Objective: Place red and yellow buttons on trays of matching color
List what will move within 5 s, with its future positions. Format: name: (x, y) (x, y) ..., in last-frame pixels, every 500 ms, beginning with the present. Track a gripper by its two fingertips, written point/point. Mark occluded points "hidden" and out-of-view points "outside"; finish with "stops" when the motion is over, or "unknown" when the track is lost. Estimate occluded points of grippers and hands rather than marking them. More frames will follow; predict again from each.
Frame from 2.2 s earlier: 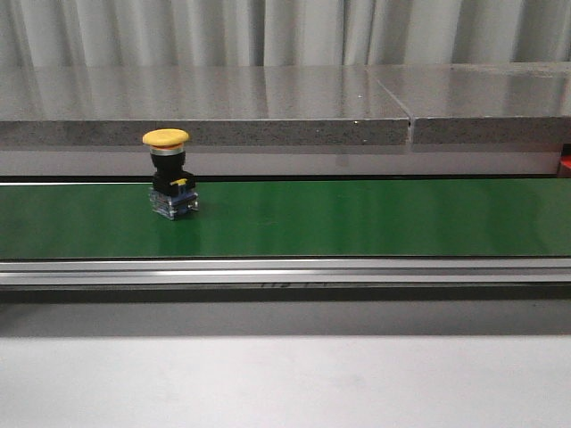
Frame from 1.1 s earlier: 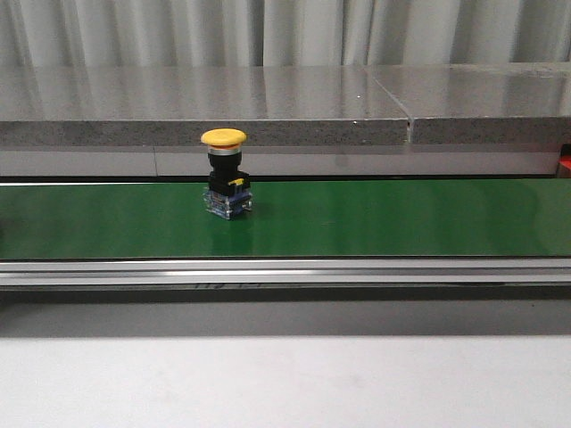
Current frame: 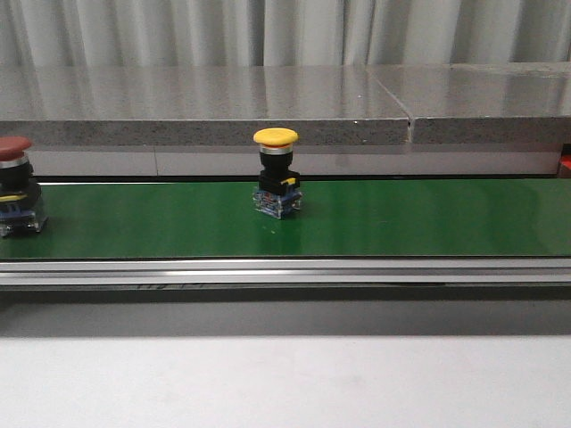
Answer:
yellow push button: (277, 173) (301, 173) (326, 172) (360, 165) (432, 132) (504, 98) (561, 71) hidden hidden hidden hidden
red push button: (15, 186) (41, 186) (66, 186) (92, 185) (119, 185) (146, 185) (173, 185) (199, 185) (226, 184) (253, 184) (280, 184)
robot's right gripper: outside outside (400, 51)/(466, 52) (339, 114)/(394, 112) (354, 156)/(381, 151) (383, 92)/(416, 92) outside outside outside outside outside

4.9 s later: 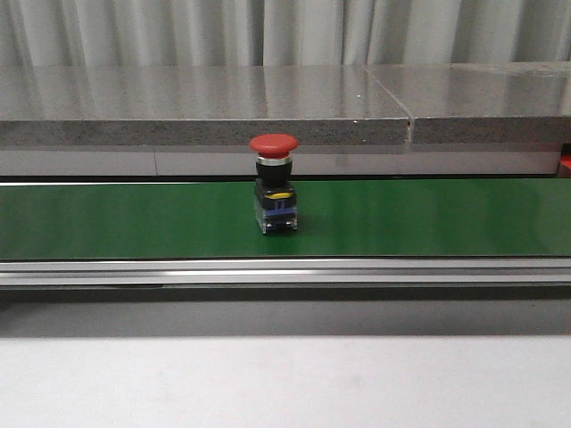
red push button: (275, 184) (301, 184) (328, 183) (357, 183) (385, 183) (414, 182) (443, 182) (472, 182) (503, 155) (539, 128) hidden
robot's right gripper: outside outside outside outside outside outside (503, 124)/(543, 127) (470, 151)/(509, 153) (472, 156)/(496, 158) outside outside

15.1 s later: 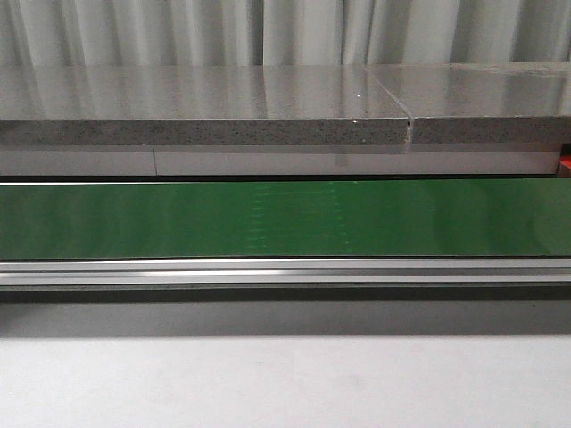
yellow push button: hidden hidden hidden hidden hidden hidden hidden hidden (2, 187) (12, 186) (29, 184)

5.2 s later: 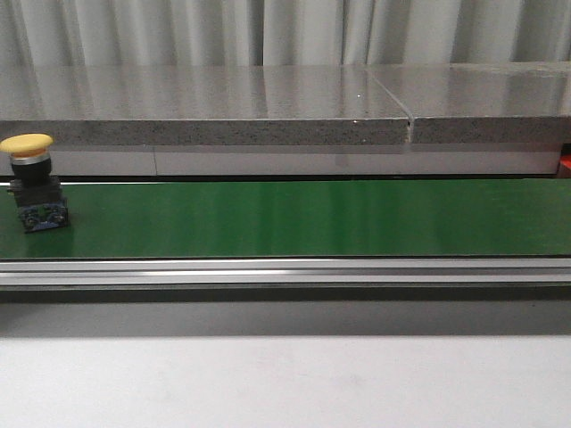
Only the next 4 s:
yellow push button: (36, 183) (64, 183) (91, 182) (118, 182) (145, 182) (174, 182) (199, 182) (224, 182) (248, 181)

